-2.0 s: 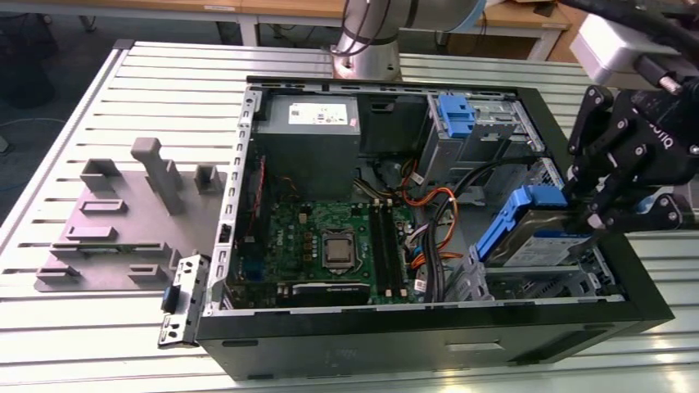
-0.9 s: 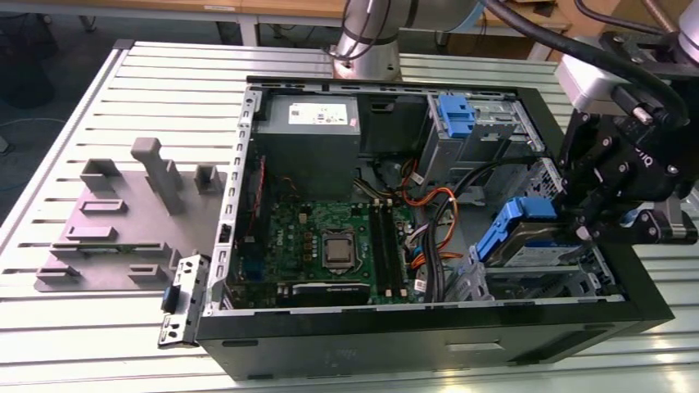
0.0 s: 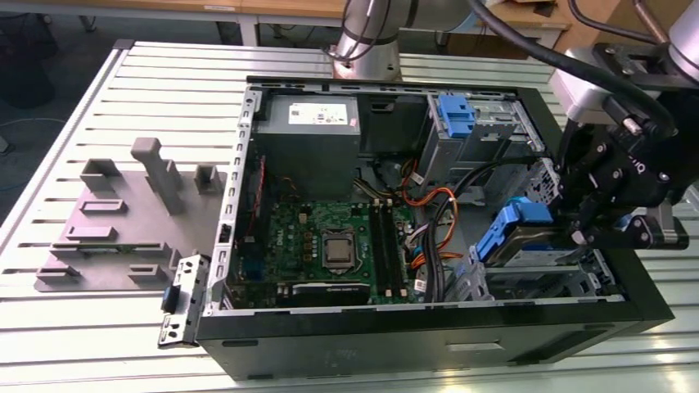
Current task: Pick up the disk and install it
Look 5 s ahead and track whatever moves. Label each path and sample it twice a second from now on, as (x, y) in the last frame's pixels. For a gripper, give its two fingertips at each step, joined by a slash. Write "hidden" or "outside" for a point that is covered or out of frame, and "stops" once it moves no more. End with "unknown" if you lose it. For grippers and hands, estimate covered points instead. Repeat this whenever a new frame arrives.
hard disk in blue caddy: (521, 247) (520, 248) (518, 253) (517, 263) (517, 272) stops
black two-finger gripper: (547, 217)/(554, 239) (545, 219)/(552, 241) (541, 220)/(551, 245) (535, 218)/(553, 250) (530, 217)/(554, 254) (530, 216)/(554, 253) (530, 216)/(554, 253) (530, 215)/(553, 252) (529, 212)/(551, 247) (526, 206)/(548, 238) (526, 202)/(545, 234)

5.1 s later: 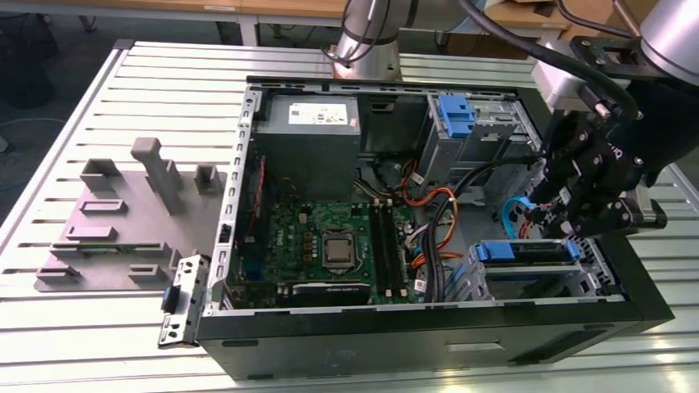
black two-finger gripper: (525, 201)/(545, 234) (525, 200)/(544, 233) (524, 200)/(543, 233) (524, 200)/(543, 233) (526, 204)/(546, 238) (528, 210)/(549, 243) (531, 216)/(552, 249) (530, 218)/(550, 250) (529, 219)/(549, 252) stops

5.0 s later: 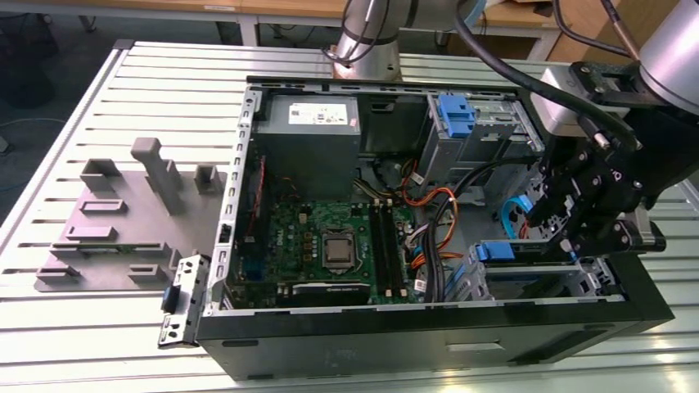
black two-finger gripper: (528, 222)/(546, 254) (530, 217)/(550, 250) (530, 213)/(550, 246) (529, 209)/(547, 240) (526, 208)/(544, 240) (524, 208)/(540, 241) (523, 209)/(538, 243) (522, 210)/(537, 243) (524, 214)/(536, 239) (525, 218)/(533, 235) (527, 221)/(531, 232)

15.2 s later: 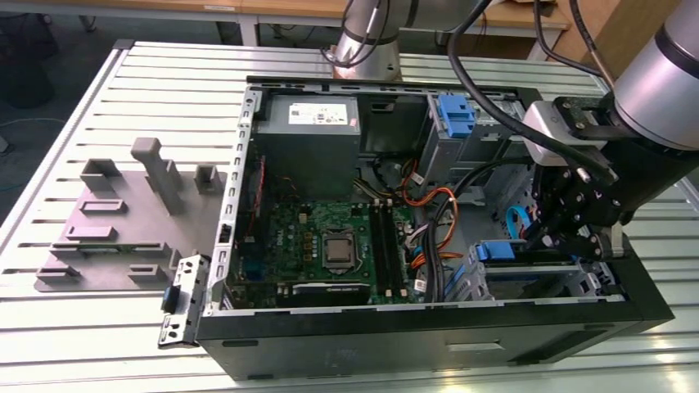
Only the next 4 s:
black two-finger gripper: (522, 235)/(525, 243) (521, 235)/(525, 243) (521, 234)/(525, 244) (520, 233)/(525, 247) (523, 232)/(528, 247) (526, 229)/(533, 245) (530, 226)/(537, 243) (531, 226)/(538, 243) (536, 226)/(544, 243)

